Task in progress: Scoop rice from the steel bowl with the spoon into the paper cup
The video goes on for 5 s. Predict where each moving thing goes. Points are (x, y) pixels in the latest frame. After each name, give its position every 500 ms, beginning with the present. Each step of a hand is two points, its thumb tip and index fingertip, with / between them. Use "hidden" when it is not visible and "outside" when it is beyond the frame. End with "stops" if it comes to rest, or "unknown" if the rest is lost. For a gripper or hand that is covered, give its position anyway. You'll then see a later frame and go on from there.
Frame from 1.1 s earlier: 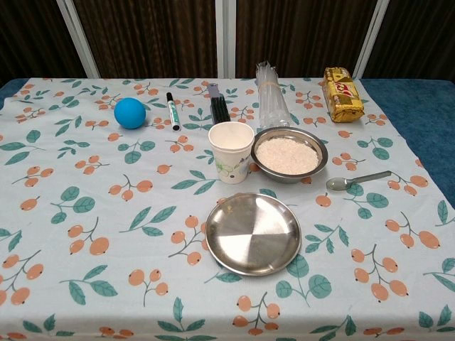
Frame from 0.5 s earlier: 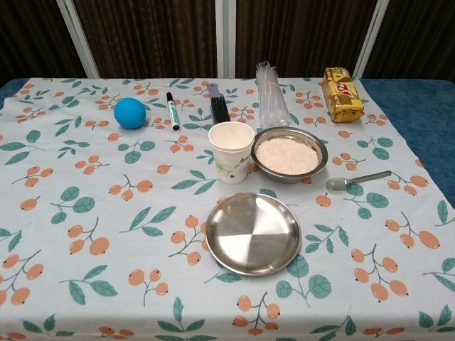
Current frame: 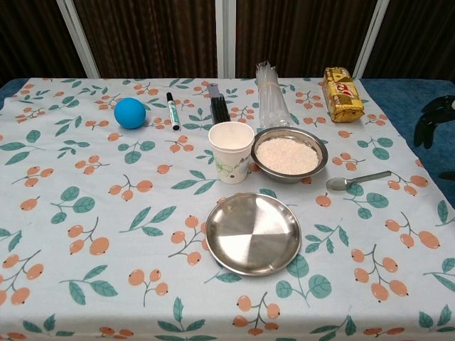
small translucent spoon: (356, 180) (356, 180) (356, 180) (356, 180) (356, 176) (361, 145) (341, 134) (306, 145) (299, 140) (294, 112) (259, 108)
silver and black robot hand: (439, 175)/(427, 146) (390, 180)/(382, 159) (374, 183)/(372, 169) (369, 183)/(371, 174) (369, 179)/(374, 172) (374, 146)/(380, 138) (355, 133)/(359, 126) (320, 141)/(320, 136) (311, 136)/(317, 128) (310, 109)/(316, 100) (275, 104)/(278, 95)

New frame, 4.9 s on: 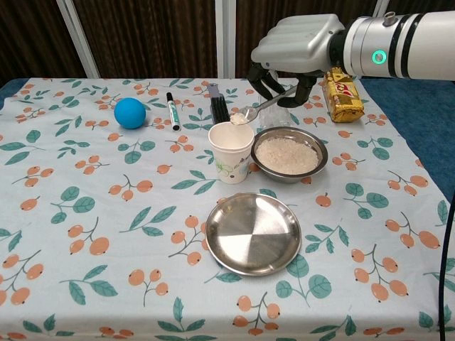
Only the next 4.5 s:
small translucent spoon: (262, 106) (247, 118) (243, 114) (245, 108) (246, 108) (264, 108) (255, 180) (249, 220) (245, 228) (245, 228)
silver and black robot hand: (278, 103)/(284, 93) (262, 106)/(254, 104) (254, 101)/(245, 99) (255, 94)/(247, 92) (256, 94)/(249, 93) (280, 100)/(283, 88) (270, 177)/(272, 162) (272, 200)/(261, 179) (284, 181)/(259, 151) outside

